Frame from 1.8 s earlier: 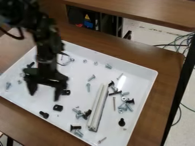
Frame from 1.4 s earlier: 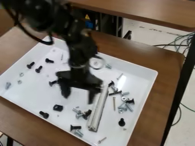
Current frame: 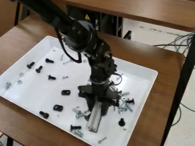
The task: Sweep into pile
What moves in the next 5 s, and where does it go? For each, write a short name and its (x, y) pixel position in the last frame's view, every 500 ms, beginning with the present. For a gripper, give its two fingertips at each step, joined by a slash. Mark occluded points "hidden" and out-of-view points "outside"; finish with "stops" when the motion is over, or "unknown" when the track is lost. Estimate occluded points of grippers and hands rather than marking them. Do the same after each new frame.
aluminium extrusion bar: (99, 107) (102, 105) (124, 94) (131, 97) (132, 98) (116, 89) (74, 78) (38, 76) (41, 68) (63, 83) (105, 110)
black round-head bolt: (122, 122) (122, 122) (122, 122) (122, 122) (123, 121) (110, 112) (69, 98) (33, 96) (26, 96) stops
black countersunk screw: (52, 78) (52, 78) (52, 78) (52, 78) (52, 78) (52, 78) (52, 78) hidden (20, 73) stops
black bolt: (30, 65) (30, 65) (30, 65) (30, 65) (30, 65) (30, 65) (30, 65) hidden (25, 66) stops
black bolt: (39, 69) (39, 69) (39, 69) (39, 69) (39, 69) (39, 69) (39, 69) hidden (30, 68) stops
black T-slot nut: (66, 92) (66, 92) (66, 92) (66, 92) (66, 92) (66, 92) (63, 91) (57, 89) stops
long brass screw: (114, 104) (114, 103) (113, 100) (94, 107) (90, 109) stops
silver bolt: (92, 78) (92, 78) (92, 78) (92, 78) (92, 78) (92, 78) hidden hidden (26, 72) stops
silver bolt: (88, 87) hidden (88, 87) (88, 87) (88, 87) (86, 87) (64, 85) (25, 80) (19, 79) stops
black threaded pin: (115, 93) (115, 93) (114, 91) (115, 93) (114, 91) (115, 93) hidden hidden (24, 76) stops
black countersunk screw: (111, 84) (111, 84) (110, 84) (111, 84) (111, 84) (111, 84) hidden (18, 82) stops
black countersunk screw: (130, 101) (130, 101) (130, 101) hidden hidden hidden hidden (65, 89) (65, 89) hidden (65, 89)
black robot gripper: (91, 112)/(104, 115) (94, 110)/(107, 114) (118, 99)/(130, 103) (124, 103)/(136, 107) (125, 103)/(137, 107) (110, 95)/(122, 99) (67, 83)/(78, 86) (30, 81)/(42, 84) (33, 73)/(46, 76) (56, 85)/(68, 90) (97, 111)/(109, 119)

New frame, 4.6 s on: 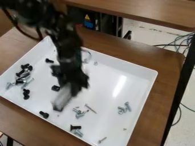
aluminium extrusion bar: (69, 89) (114, 115) (122, 117) (96, 104) (70, 92) (43, 79) (26, 78) (38, 76) (69, 88) (104, 117) (94, 111)
black round-head bolt: (26, 96) (26, 96) (26, 96) (26, 96) (26, 96) (26, 96) (20, 99) stops
black countersunk screw: (20, 73) (20, 73) (20, 73) (20, 73) (20, 73) (20, 73) (9, 82) stops
black bolt: (25, 66) (25, 66) (25, 66) hidden hidden hidden hidden hidden (28, 70) stops
black bolt: (30, 68) (30, 68) (30, 68) hidden hidden hidden hidden hidden (38, 67) (42, 66) (44, 65)
black T-slot nut: (56, 88) (56, 88) (56, 88) hidden hidden hidden (6, 86) stops
thick silver bolt: (79, 133) (79, 133) (79, 133) (79, 133) (79, 133) (79, 133) (79, 133) (79, 133) (79, 133) (79, 133) (67, 126)
long brass screw: (90, 109) (90, 109) (90, 109) hidden hidden hidden hidden (13, 92) stops
silver bolt: (26, 72) (26, 72) (26, 72) hidden hidden hidden hidden (21, 74) stops
silver bolt: (20, 78) (20, 78) (20, 78) (20, 78) (19, 78) (19, 78) (6, 81) stops
black threaded pin: (24, 76) (24, 76) (24, 76) (24, 76) (24, 76) (24, 76) hidden (15, 84) stops
black countersunk screw: (19, 82) (19, 82) (19, 82) (19, 82) (18, 82) (18, 82) (6, 93) (8, 94) stops
black countersunk screw: hidden (65, 89) (65, 89) hidden hidden hidden hidden (14, 87) stops
long silver bolt: (128, 107) hidden hidden hidden hidden hidden hidden (17, 77) stops
black robot gripper: (62, 90)/(74, 96) (105, 116)/(118, 125) (115, 118)/(127, 126) (88, 106)/(101, 113) (62, 93)/(74, 99) (35, 81)/(47, 86) (17, 80)/(30, 84) (31, 78)/(44, 82) (62, 89)/(74, 94) (96, 118)/(109, 125) (87, 112)/(99, 120)

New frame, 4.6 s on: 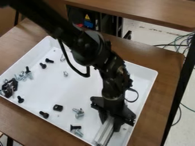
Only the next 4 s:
aluminium extrusion bar: (111, 123) (90, 109) (69, 94) (40, 84) (28, 81) (39, 82) (57, 86) (66, 90) (66, 90)
black round-head bolt: (20, 99) (20, 99) (20, 99) (17, 99) (8, 95) (4, 92) stops
black bolt: (43, 66) (44, 65) (44, 64) hidden hidden hidden hidden (34, 67) (34, 67)
black T-slot nut: (58, 108) (54, 107) (51, 105) (23, 95) (11, 91) (9, 92) (11, 94) stops
black socket-head bolt: (44, 115) (43, 114) (42, 114) (41, 113) stops
large black countersunk screw: (76, 128) hidden hidden hidden hidden hidden (14, 90) stops
thick silver bolt: (79, 133) (64, 124) (50, 115) (47, 114) stops
long brass screw: (13, 92) (13, 92) (13, 92) (13, 92) (11, 89) stops
black countersunk screw: (8, 94) (8, 94) (8, 94) (8, 94) (6, 90) stops
black countersunk screw: (14, 87) (14, 87) (14, 87) (14, 87) (11, 85) stops
silver round-head bolt: (80, 116) hidden hidden hidden hidden hidden (22, 79) stops
black robot gripper: (103, 124)/(116, 132) (83, 109)/(94, 117) (62, 95)/(73, 102) (33, 84)/(44, 92) (21, 82)/(32, 89) (32, 83)/(42, 90) (50, 85)/(60, 93) (57, 89)/(69, 96) (54, 88)/(71, 98)

